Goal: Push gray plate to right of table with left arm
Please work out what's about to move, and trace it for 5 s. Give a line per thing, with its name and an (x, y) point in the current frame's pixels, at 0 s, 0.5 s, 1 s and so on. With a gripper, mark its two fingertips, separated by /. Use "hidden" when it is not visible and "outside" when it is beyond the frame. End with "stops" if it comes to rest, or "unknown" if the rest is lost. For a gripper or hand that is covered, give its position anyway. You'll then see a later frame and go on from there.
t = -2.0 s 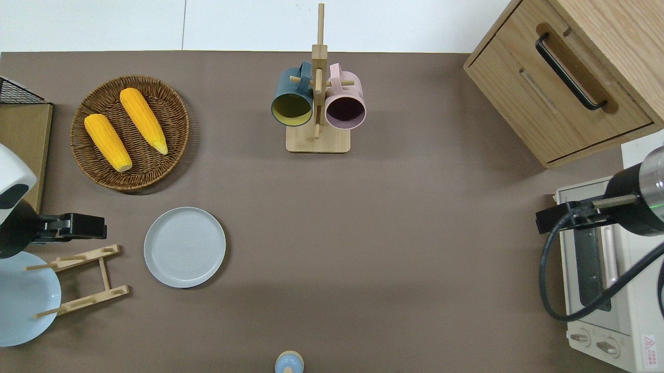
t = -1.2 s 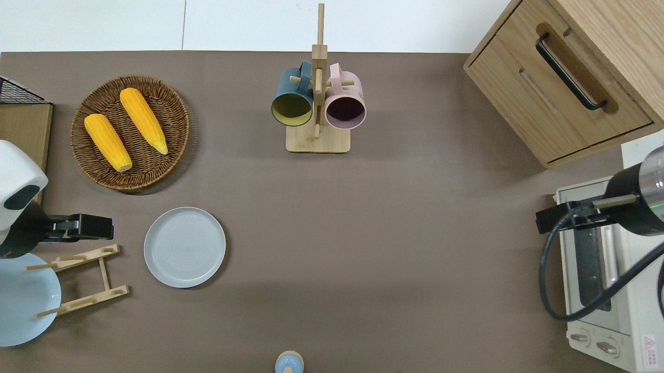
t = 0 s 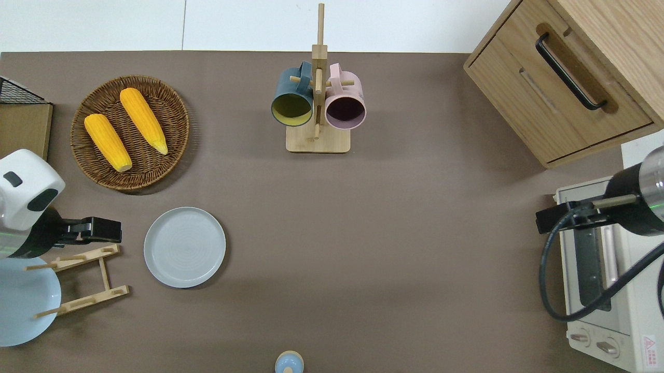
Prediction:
gray plate: (185, 247) (185, 247) (185, 247) (185, 247) (185, 247) (185, 247) (185, 247) (185, 247) (189, 249) (199, 250) (209, 250)
robot's left gripper: (118, 237)/(65, 242) (134, 234)/(85, 239) (132, 236)/(87, 240) (142, 240)/(100, 244) (152, 246)/(112, 249) (162, 255)/(124, 258) (167, 255)/(130, 258) (163, 256)/(140, 257) (152, 254)/(149, 254) (152, 253)/(151, 253) (165, 253)/(165, 253)

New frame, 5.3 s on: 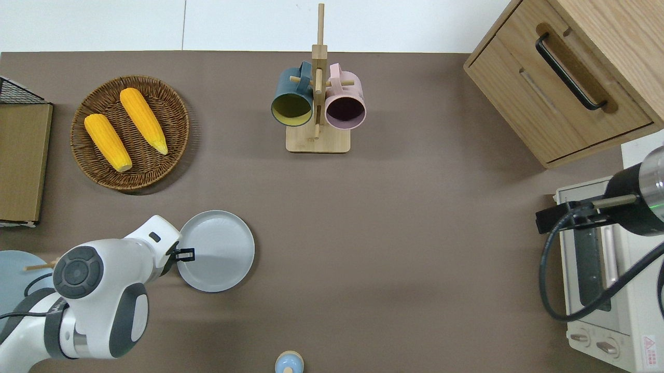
gray plate: (215, 251) (243, 252) (272, 252) (302, 253) (332, 256) (362, 262) (392, 268) (415, 269) (430, 268) stops
robot's left gripper: (180, 254)/(180, 254) (206, 257)/(205, 257) (239, 256)/(238, 256) (267, 259)/(267, 259) (295, 264)/(295, 264) (323, 268)/(323, 268) (355, 277)/(355, 277) (378, 278)/(378, 279) (392, 277)/(391, 277) (397, 271)/(385, 275) (405, 264)/(370, 275)

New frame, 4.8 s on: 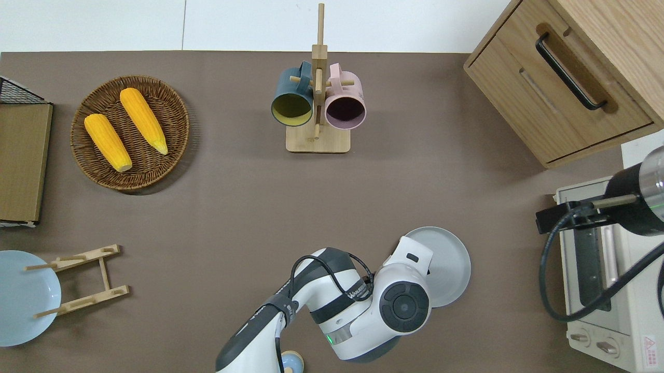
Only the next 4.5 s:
robot's left gripper: (404, 266)/(375, 275) (395, 259)/(359, 269) (362, 250)/(323, 258) (306, 244)/(263, 250) (247, 242)/(201, 246) (175, 239)/(125, 241) (114, 246)/(61, 245) (95, 245)/(40, 242) (99, 240)/(44, 237) (102, 235)/(47, 232)

